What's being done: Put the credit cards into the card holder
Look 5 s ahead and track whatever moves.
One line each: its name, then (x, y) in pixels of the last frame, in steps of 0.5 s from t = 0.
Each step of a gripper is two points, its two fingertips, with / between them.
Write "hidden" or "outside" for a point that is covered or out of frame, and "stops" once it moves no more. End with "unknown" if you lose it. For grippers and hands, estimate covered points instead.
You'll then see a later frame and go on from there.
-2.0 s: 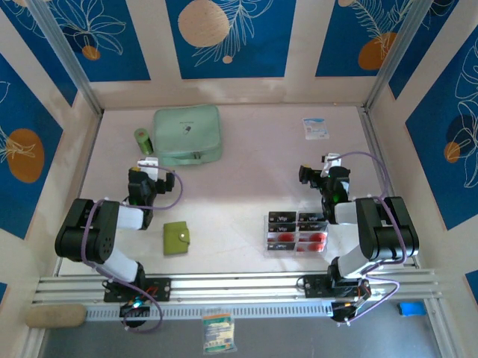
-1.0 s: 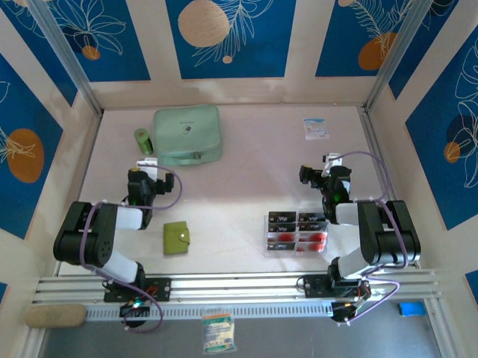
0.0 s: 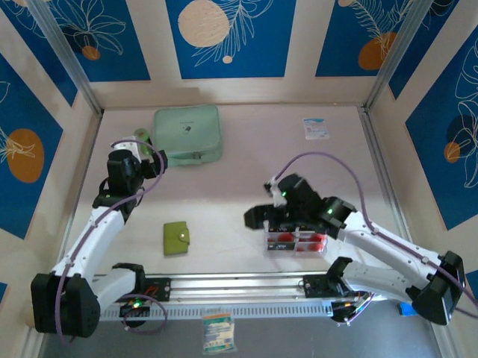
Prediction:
clear stand with credit cards: (297, 232) (297, 232) (297, 232) (295, 225) (297, 216) (298, 206) (300, 192) (301, 185) (302, 181) stops
robot's left gripper: (132, 159)/(159, 153) (137, 158)/(163, 153) (138, 155)/(164, 149) (141, 156)/(167, 149) (144, 156)/(170, 150) (146, 156)/(172, 150) (145, 155)/(171, 149) (147, 155)/(173, 149) (148, 157)/(173, 151) (149, 161)/(174, 155) (151, 162)/(176, 156)
robot's right gripper: (247, 218)/(267, 215) (260, 260)/(285, 259) (273, 254)/(299, 258) (267, 240)/(292, 246) (272, 230)/(296, 238) (277, 219)/(300, 227) (280, 203)/(302, 212) (282, 195)/(304, 204) (261, 201)/(283, 205) (210, 230)/(225, 231) (192, 244)/(201, 246)

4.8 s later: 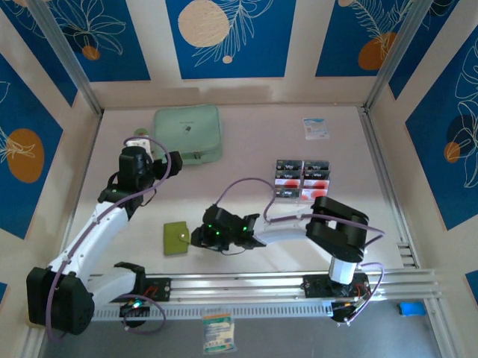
olive green card holder: (176, 238) (176, 238) (176, 238) (174, 237) (203, 216) (233, 194) (248, 181) (244, 179) (244, 177) stops
robot's left gripper: (151, 162)/(176, 156) (151, 162)/(176, 156) (151, 162)/(176, 156) (151, 163)/(176, 157) (153, 163)/(177, 158) (177, 159)/(196, 152) (213, 171)/(229, 162) (232, 170)/(242, 160) (237, 163)/(243, 156) (239, 160)/(243, 155) (241, 159)/(242, 158)
robot's right gripper: (194, 241)/(203, 243) (186, 245)/(193, 247) (182, 247)/(189, 249) (182, 249)/(186, 250) (194, 240)/(194, 240) (239, 197)/(239, 197) (255, 191)/(255, 191) (252, 189)/(252, 190) stops

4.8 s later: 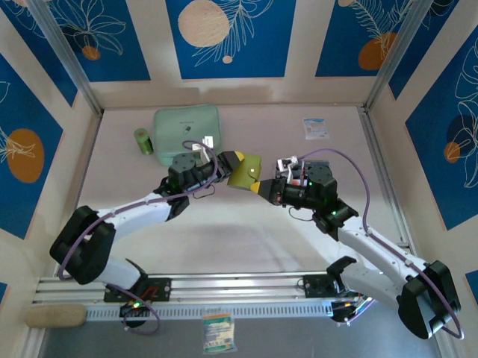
olive green card holder: (245, 172) (239, 175) (234, 179) (228, 184) (224, 189) (226, 186) (229, 182) (228, 183) (226, 186) (224, 190) (223, 191)
robot's left gripper: (240, 160)/(243, 156) (239, 161)/(240, 160) (230, 166)/(232, 166) (224, 169)/(225, 169) (223, 175)/(225, 174) (224, 169)/(225, 168) (224, 168)/(225, 167) (224, 169)/(226, 168) (224, 172)/(225, 171) (223, 174)/(225, 173) (222, 182)/(224, 181)
robot's right gripper: (252, 186)/(253, 186) (256, 190)/(263, 195) (241, 178)/(258, 182) (233, 181)/(249, 183) (236, 189)/(247, 190) (259, 216)/(269, 218) (252, 191)/(262, 194) (231, 183)/(241, 185) (233, 186)/(239, 187) (234, 189)/(234, 189) (236, 199)/(237, 199)

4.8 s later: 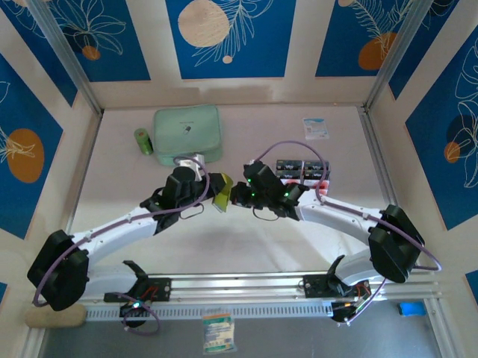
olive green card holder: (222, 192) (224, 189) (226, 187) (227, 185) (225, 187) (223, 189) (220, 192) (218, 184) (220, 160) (226, 166) (232, 164)
robot's left gripper: (222, 178)/(224, 177) (224, 171)/(225, 170) (224, 170)/(225, 169) (224, 170)/(225, 169) (223, 173)/(225, 172) (223, 174)/(224, 173) (221, 179)/(223, 178) (219, 180)/(221, 180) (210, 140)/(211, 139) (220, 155)/(222, 155) (223, 151)/(224, 150)
robot's right gripper: (234, 195)/(235, 195) (261, 220)/(261, 220) (250, 197)/(259, 199) (231, 186)/(246, 188) (233, 190)/(242, 192) (233, 191)/(233, 191) (231, 196)/(232, 196) (230, 196)/(230, 196) (260, 210)/(261, 210) (261, 187)/(272, 192) (255, 175)/(263, 181)

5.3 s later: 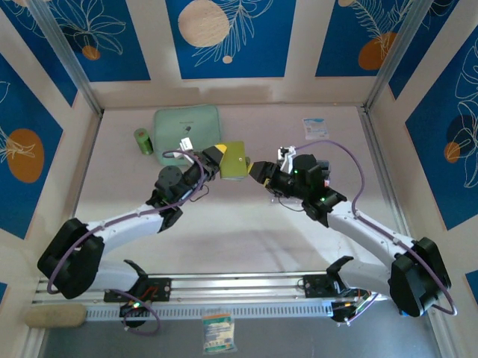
olive green card holder: (233, 160) (234, 159) (235, 159) (236, 159) (236, 158) (238, 156) (239, 154) (241, 154) (241, 154) (242, 153) (242, 161)
robot's left gripper: (224, 148)/(224, 147) (224, 146)/(224, 145) (225, 146)/(225, 145) (226, 147)/(226, 145) (226, 146)/(226, 145) (229, 143)/(229, 141) (231, 142)/(230, 141) stops
robot's right gripper: (249, 168)/(256, 174) (251, 167)/(257, 173) (261, 170)/(266, 175) (251, 163)/(257, 168) (253, 164)/(258, 168) (251, 164)/(255, 170) (251, 161)/(254, 166) (255, 162)/(257, 167) (254, 163)/(255, 166) stops

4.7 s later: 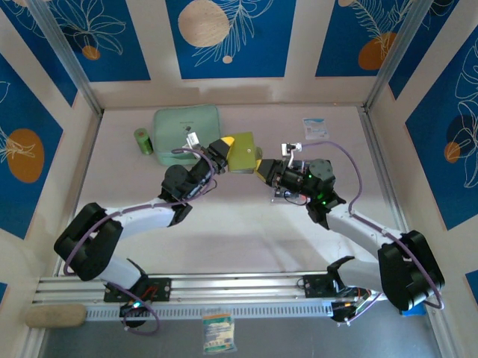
olive green card holder: (242, 153) (242, 167) (241, 182) (239, 202) (238, 218) (236, 217) (228, 220) (231, 221) (233, 221) (233, 222) (229, 222)
robot's left gripper: (233, 141)/(233, 140) (233, 142)/(232, 138) (218, 162)/(219, 149) (208, 173)/(228, 169) (209, 195)/(234, 200) (204, 202)/(228, 212) (193, 203)/(216, 216) (198, 194)/(223, 203) (227, 188)/(251, 187) (235, 201)/(255, 197) (218, 206)/(240, 202)
robot's right gripper: (252, 164)/(252, 165) (252, 165)/(252, 165) (253, 186)/(253, 187) (248, 215)/(248, 215) (247, 220)/(247, 220) (248, 219)/(248, 220) (247, 222)/(247, 222) (246, 226)/(246, 226) stops

